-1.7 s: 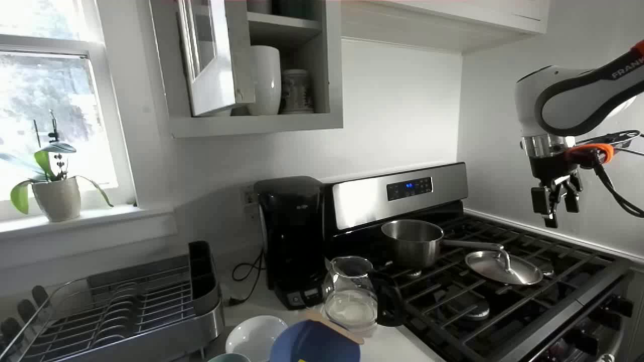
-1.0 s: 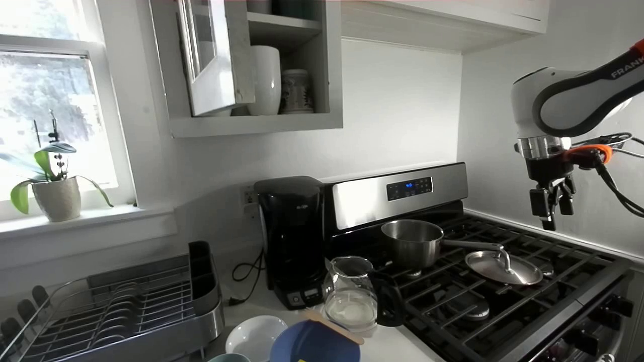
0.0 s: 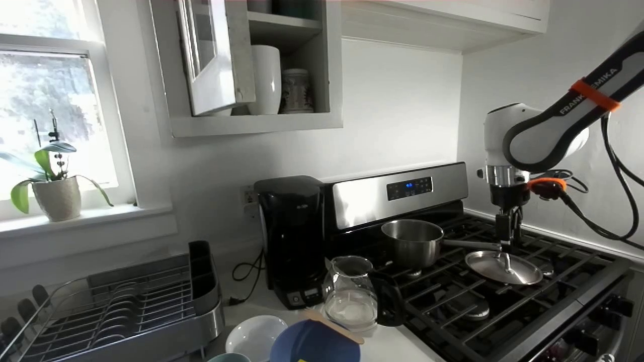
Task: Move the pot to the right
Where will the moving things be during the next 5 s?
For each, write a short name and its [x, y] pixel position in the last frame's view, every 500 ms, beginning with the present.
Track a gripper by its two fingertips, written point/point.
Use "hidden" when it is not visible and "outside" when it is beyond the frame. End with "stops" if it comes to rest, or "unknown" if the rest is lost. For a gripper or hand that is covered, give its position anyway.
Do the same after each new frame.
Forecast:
gripper: [515, 237]/[507, 252] [491, 239]/[482, 251] [475, 236]/[465, 246] [468, 244]/[464, 248] [467, 244]/[464, 248] [463, 236]/[459, 239] [464, 229]/[460, 231] [471, 242]/[467, 245] [474, 249]/[470, 252] [474, 244]/[465, 252] [467, 238]/[456, 249]

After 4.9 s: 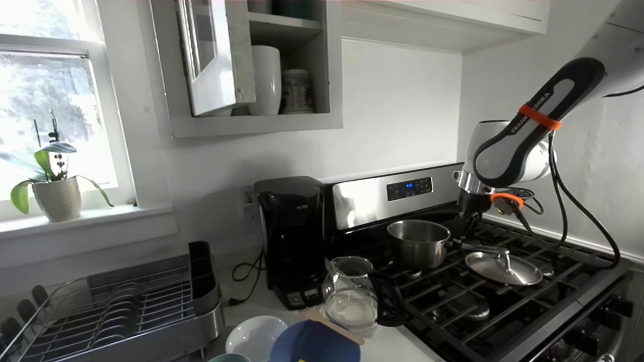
gripper: [468, 238]/[457, 248] [464, 246]/[455, 254] [460, 249]/[456, 252] [458, 246]/[454, 249] [452, 230]/[448, 233] [453, 228]/[449, 231] [461, 242]/[457, 245] [465, 251]/[462, 254] [468, 247]/[460, 255] [467, 242]/[455, 252] [466, 243]/[454, 252]

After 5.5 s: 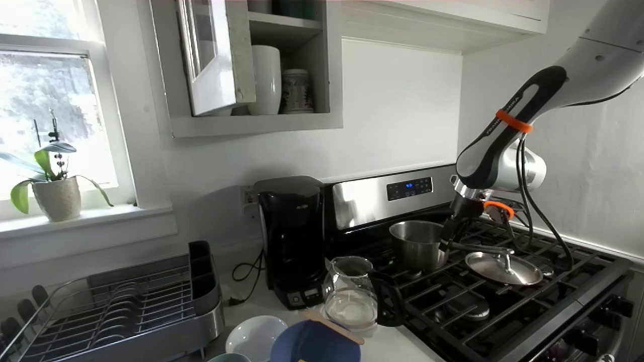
stainless steel saucepan: [425, 244] [422, 244] [419, 244] [417, 243] [416, 239] [427, 226] [442, 211] [457, 195] [485, 191] [493, 193] [499, 201]
gripper: [455, 242]/[443, 250] [452, 243]/[440, 251] [448, 246]/[442, 251] [445, 248]/[443, 250] [443, 245]/[440, 248] [445, 236]/[442, 238] [466, 229]/[462, 230] [480, 205]/[474, 205] [506, 199]/[498, 199] [511, 200]/[503, 200] [511, 215]/[503, 215]

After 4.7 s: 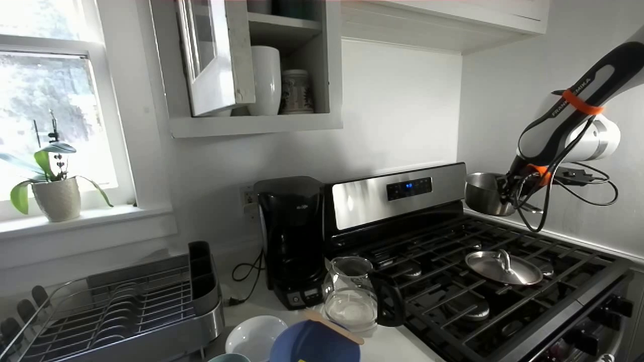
stainless steel saucepan: [493, 194] [502, 205] [520, 211] [535, 222] [542, 233] [540, 236] stops
gripper: [511, 203]/[503, 202] [513, 217]/[505, 217] [533, 214]/[524, 214] [545, 229]/[535, 228] [548, 237]/[538, 236] [549, 241]/[538, 240] [550, 242]/[540, 240] [551, 244]/[541, 243] [549, 243]/[538, 242] [555, 241]/[529, 239] [554, 242]/[531, 240]

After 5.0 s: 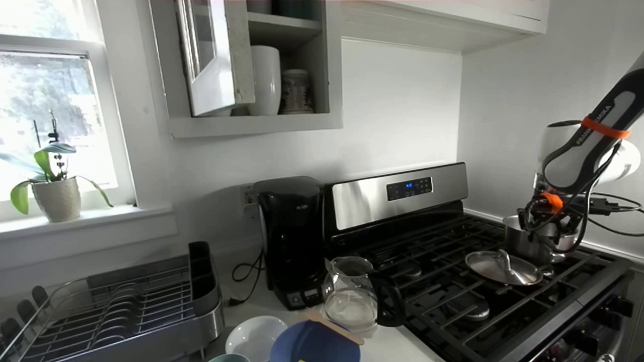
gripper: [554, 242]/[531, 240] [557, 242]/[531, 241] [561, 244]/[534, 244] [555, 247]/[541, 247] [554, 248]/[542, 248] [555, 249]/[544, 249] [557, 249]/[546, 250] [561, 250]/[550, 250] [567, 250]/[556, 251] [569, 251]/[558, 253] [572, 250]/[556, 253]

